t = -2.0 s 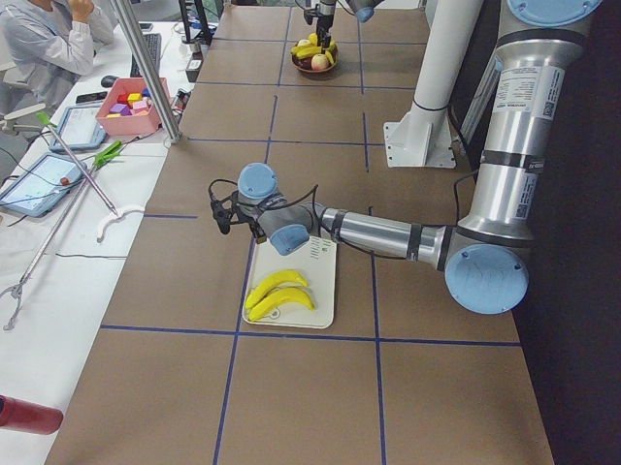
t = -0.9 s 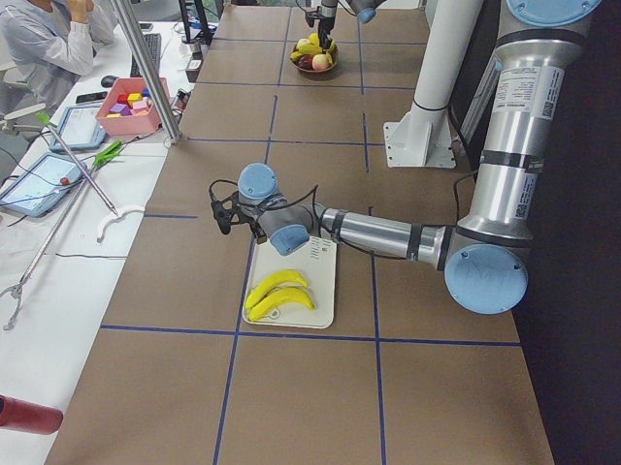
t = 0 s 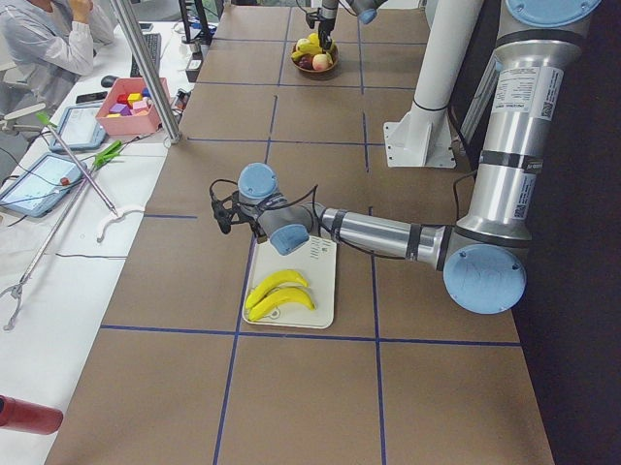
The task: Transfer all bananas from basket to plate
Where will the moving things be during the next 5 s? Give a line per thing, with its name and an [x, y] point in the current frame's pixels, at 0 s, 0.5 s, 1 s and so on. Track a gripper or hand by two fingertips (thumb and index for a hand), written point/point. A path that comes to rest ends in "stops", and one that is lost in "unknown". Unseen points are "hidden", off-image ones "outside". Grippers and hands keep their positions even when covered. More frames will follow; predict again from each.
yellow banana: [327, 46] [327, 46] [327, 46] [325, 46] [315, 43] [307, 41] [304, 49] [302, 51] [301, 53] [298, 58] [291, 67]
robot's left gripper: [257, 236]/[246, 210] [257, 237]/[247, 210] [258, 237]/[247, 210] [258, 237]/[247, 210] [258, 237]/[248, 210] [258, 237]/[248, 210] [258, 235]/[248, 208] [257, 230]/[246, 204] [257, 229]/[247, 202] [255, 223]/[244, 197] [251, 201]/[239, 176]
robot's right gripper: [324, 53]/[321, 48] [323, 54]/[320, 48] [322, 54]/[320, 49] [322, 53]/[320, 48] [322, 47]/[319, 43] [321, 36]/[319, 32] [312, 37]/[310, 33] [309, 38]/[307, 35] [310, 39]/[307, 36] [305, 39]/[302, 36] [295, 48]/[293, 46]

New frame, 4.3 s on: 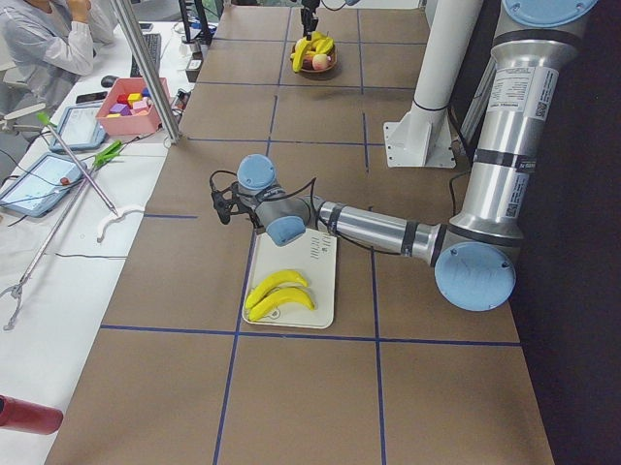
yellow banana: [301, 53] [294, 62] [288, 71] [281, 80] [279, 86] [279, 90] [280, 90] [281, 91] [280, 94] [279, 98] [275, 147]
robot's left gripper: [256, 227]/[246, 201] [252, 213]/[241, 187] [252, 183]/[238, 159] [262, 140]/[245, 119] [275, 113]/[258, 94] [281, 107]/[263, 90] [281, 108]/[264, 91] [282, 108]/[266, 93] [275, 104]/[267, 97] [274, 111]/[266, 104] [259, 153]/[250, 147]
robot's right gripper: [308, 39]/[306, 36] [299, 41]/[297, 39] [291, 56]/[289, 54] [286, 69]/[285, 66] [285, 80]/[284, 77] [287, 82]/[286, 80] [288, 81]/[287, 79] [288, 82]/[287, 79] [290, 81]/[287, 76] [291, 70]/[288, 65] [287, 68]/[285, 61]

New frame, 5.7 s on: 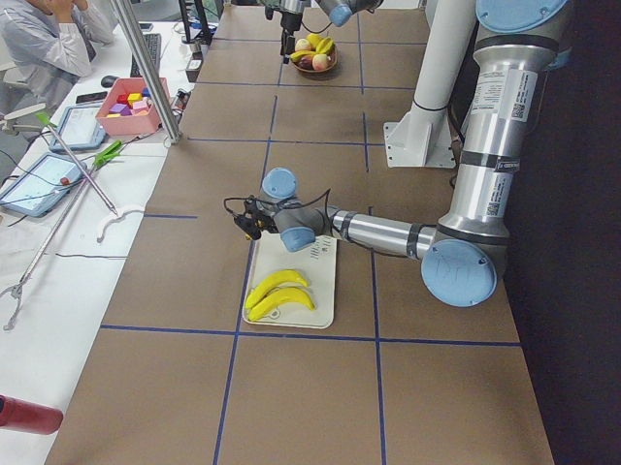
yellow banana: [271, 220] [276, 237] [282, 253] [285, 263] stops
robot's left gripper: [263, 229]/[254, 221] [270, 263]/[263, 254] [275, 269]/[258, 248] [257, 241]/[240, 217] [254, 237]/[237, 213] stops
robot's right gripper: [285, 63]/[282, 55] [285, 63]/[283, 55] [287, 63]/[284, 55] [302, 57]/[297, 47] [294, 45]/[284, 35] [289, 50]/[279, 42] [295, 55]/[286, 48] [298, 59]/[289, 52] [299, 59]/[291, 53] stops

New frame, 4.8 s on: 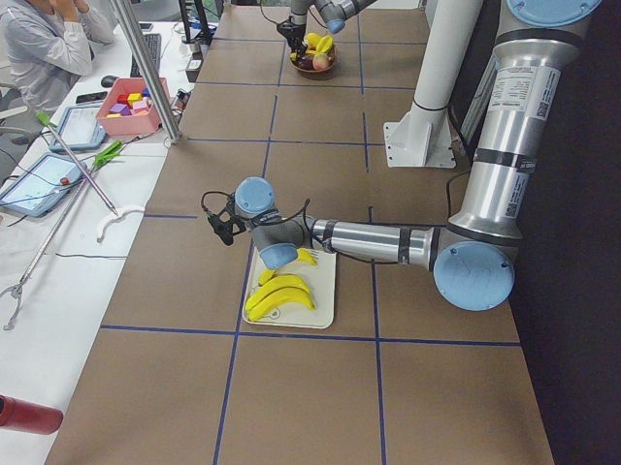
yellow banana: [305, 53] [309, 46] [312, 40] [308, 51] [302, 70] [295, 89] [296, 101] [297, 113] [299, 118] stops
robot's left gripper: [254, 234]/[237, 210] [254, 233]/[237, 210] [254, 234]/[237, 210] [252, 229]/[236, 205] [247, 203]/[234, 177] [260, 155]/[252, 128] [282, 124]/[279, 97] [286, 123]/[284, 97] [297, 130]/[299, 104] [307, 129]/[310, 105] [312, 128]/[315, 110]
robot's right gripper: [298, 59]/[293, 55] [298, 57]/[294, 54] [303, 45]/[299, 42] [293, 49]/[289, 46] [285, 67]/[283, 64] [280, 88]/[279, 87] [279, 106]/[279, 105] [278, 116]/[279, 114] stops

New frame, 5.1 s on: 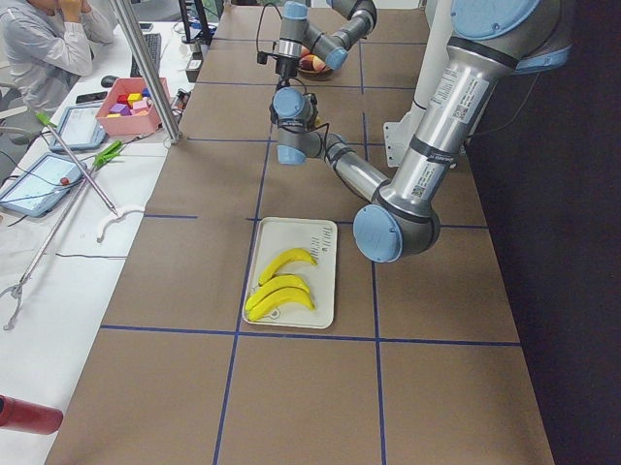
yellow banana: [301, 118] [300, 119] [299, 119] [290, 126] [278, 135] [266, 144] [259, 163] [257, 188] [254, 213] [256, 222] [261, 226]
person's hand: [60, 4]/[63, 0] [61, 4]/[64, 0] [62, 4]/[65, 0] [59, 4]/[61, 0] [56, 5]/[56, 0] [52, 6]/[51, 0] [50, 6]/[49, 0] [49, 7]/[47, 1] [48, 8]/[46, 1] stops
robot's left gripper: [313, 127]/[315, 112] [313, 126]/[315, 115] [312, 127]/[313, 116] [311, 127]/[312, 117] [310, 130]/[311, 120] [295, 138]/[293, 127] [275, 150]/[269, 142] [266, 161]/[257, 155] [268, 191]/[259, 187] [265, 217]/[256, 213] [282, 216]/[273, 213]
robot's right gripper: [279, 115]/[280, 114] [279, 114]/[280, 113] [280, 115]/[281, 114] [281, 112]/[282, 110] [276, 104]/[277, 102] [269, 96]/[271, 93] [266, 84]/[267, 79] [267, 73]/[268, 69] [273, 78]/[273, 73] stops

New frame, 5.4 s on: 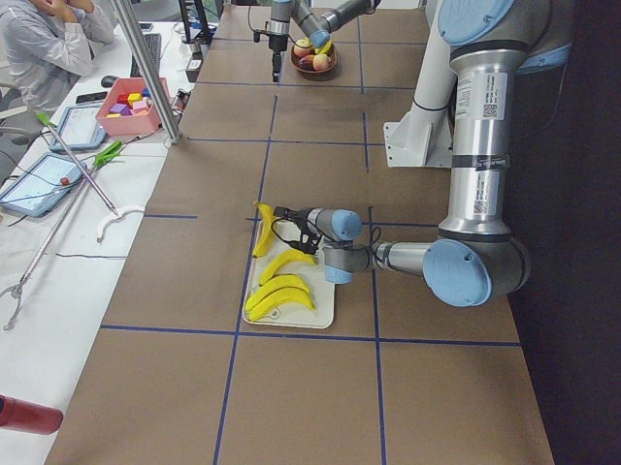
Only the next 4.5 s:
person's hand: [43, 7]/[41, 1] [49, 6]/[48, 1] [54, 5]/[55, 0] [59, 10]/[61, 5] [57, 40]/[61, 38] [56, 71]/[61, 70] [54, 100]/[61, 101] [51, 103]/[59, 103] [49, 105]/[56, 106] [46, 108]/[54, 108]
robot's left gripper: [291, 219]/[276, 213] [299, 227]/[279, 216] [291, 237]/[272, 218] [279, 253]/[270, 226] [271, 276]/[272, 248] [262, 305]/[270, 276] [262, 322]/[272, 292] [269, 333]/[277, 300] [268, 329]/[274, 293] [265, 334]/[274, 300]
robot's right gripper: [275, 81]/[274, 76] [274, 80]/[274, 75] [272, 71]/[271, 65] [272, 64]/[270, 58] [272, 62]/[270, 55] [271, 59]/[269, 52] [271, 56]/[268, 49] [273, 37]/[269, 30] [288, 13]/[283, 6] [301, 4]/outside

